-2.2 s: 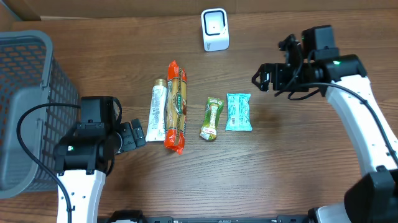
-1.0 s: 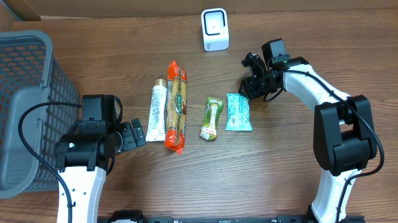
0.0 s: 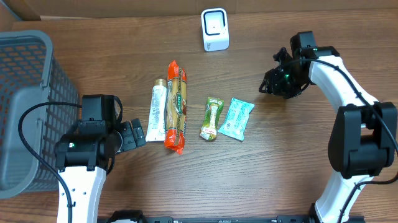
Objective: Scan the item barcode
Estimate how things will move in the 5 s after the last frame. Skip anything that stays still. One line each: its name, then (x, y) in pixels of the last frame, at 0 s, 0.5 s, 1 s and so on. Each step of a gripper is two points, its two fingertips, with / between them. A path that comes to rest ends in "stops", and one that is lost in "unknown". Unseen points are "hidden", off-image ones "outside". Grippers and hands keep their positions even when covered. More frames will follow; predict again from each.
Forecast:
teal wipes packet: (236, 119) (236, 119) (241, 116) (249, 112) (257, 107) (257, 107) (247, 109) (246, 95) (256, 51) (255, 56) (254, 60)
right gripper: (259, 89)/(263, 92) (246, 101)/(249, 104) (245, 101)/(249, 105) (254, 94)/(259, 98) (263, 86)/(268, 91) (257, 97)/(262, 101) (252, 100)/(256, 102) (253, 87)/(256, 90) (269, 43)/(272, 46) (267, 49)/(269, 53) (263, 53)/(264, 57)

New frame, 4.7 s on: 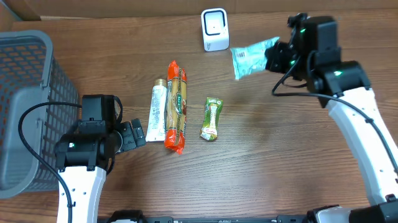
teal wipes packet: (255, 58) (253, 61) hidden hidden (228, 13) (224, 12) (221, 14) (217, 16) (215, 17) (238, 35) (278, 66)
right gripper: (266, 52)/(267, 56) (261, 54)/(263, 58) (247, 26)/(249, 29) (233, 6)/(236, 7) (227, 10)/(231, 13) (224, 9)/(227, 11) (219, 10)/(222, 12) (215, 11)/(218, 13) (213, 12)/(216, 14) (241, 32)/(244, 35) (287, 66)/(290, 69)

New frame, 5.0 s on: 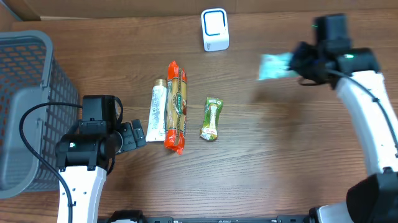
teal wipes packet: (278, 66) (297, 80) (315, 94) (326, 103) (326, 103) (326, 103) hidden hidden (326, 103) stops
green snack pouch: (212, 118) (212, 118) (212, 118) (212, 119) (212, 119) (215, 104) (220, 80) (224, 69) (232, 46) (237, 8) (230, 8)
right gripper: (287, 66)/(290, 69) (262, 80)/(265, 83) (237, 93)/(241, 97) (217, 109)/(221, 113) (206, 125)/(211, 128) (211, 111)/(214, 114) (220, 90)/(223, 93) (225, 81)/(227, 83) (229, 55)/(232, 57) (234, 14)/(237, 15) (232, 11)/(236, 12)

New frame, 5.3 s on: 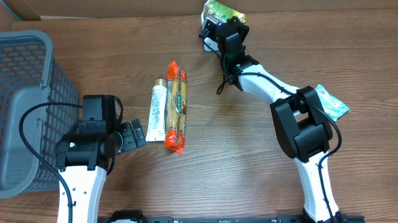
teal wipes packet: (326, 103) (326, 103) (326, 103) (326, 103) hidden (326, 104) (330, 108) stops
green snack pouch: (225, 14) (225, 19) (225, 17) (223, 29) (236, 45) (295, 72) hidden (319, 82) stops
orange-ended spaghetti pack: (176, 107) (176, 107) (176, 107) (176, 107) (176, 107) (176, 107) (176, 107) (176, 107) (176, 107) (181, 109) (187, 111)
right gripper: (232, 17)/(236, 18) (232, 22)/(236, 22) (231, 21)/(235, 22) (229, 28)/(233, 29) (236, 55)/(239, 58) (284, 79)/(287, 84) (297, 86)/(304, 98) (223, 78)/(229, 88) (177, 95)/(181, 105) (174, 102)/(180, 113) (179, 106)/(187, 115)

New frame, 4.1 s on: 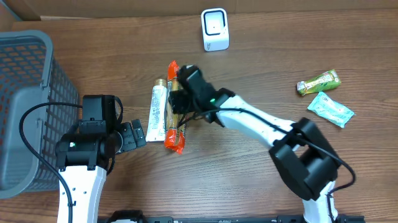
orange-ended spaghetti pack: (176, 107) (182, 109) (188, 112) (194, 113) (195, 112) (201, 110) (207, 108) (203, 105) (207, 93) (201, 72) (206, 62)
right gripper: (170, 99)/(174, 110) (175, 103)/(181, 113) (180, 107)/(188, 116) (185, 110)/(194, 117) (184, 112)/(194, 113) (193, 111)/(201, 109) (203, 111)/(208, 110) (199, 111)/(204, 110) (205, 100)/(210, 100) (201, 89)/(206, 89) (205, 77)/(209, 78)

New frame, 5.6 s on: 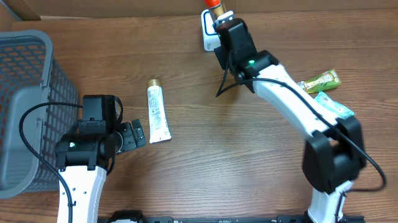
teal wipes packet: (331, 110) (331, 110) (331, 110) (331, 110) (331, 110) (331, 110) (331, 110) (333, 115) (337, 119) (340, 120) (341, 121)
green snack pouch: (319, 82) (319, 82) (319, 82) (319, 82) (319, 82) (319, 82) (319, 82) (326, 92) stops
orange-ended spaghetti pack: (225, 15) (229, 24) (236, 27) (236, 26) (238, 25) (247, 26) (297, 58) (314, 77) stops
right gripper: (226, 25)/(231, 26) (237, 23)/(239, 28) (248, 26)/(244, 31) (248, 24)/(245, 30) (248, 24)/(246, 30) (245, 35)/(250, 37) (280, 70)/(288, 74) (299, 81)/(305, 89) (305, 75)/(312, 82) (250, 77)/(257, 84) (175, 84)/(182, 91)

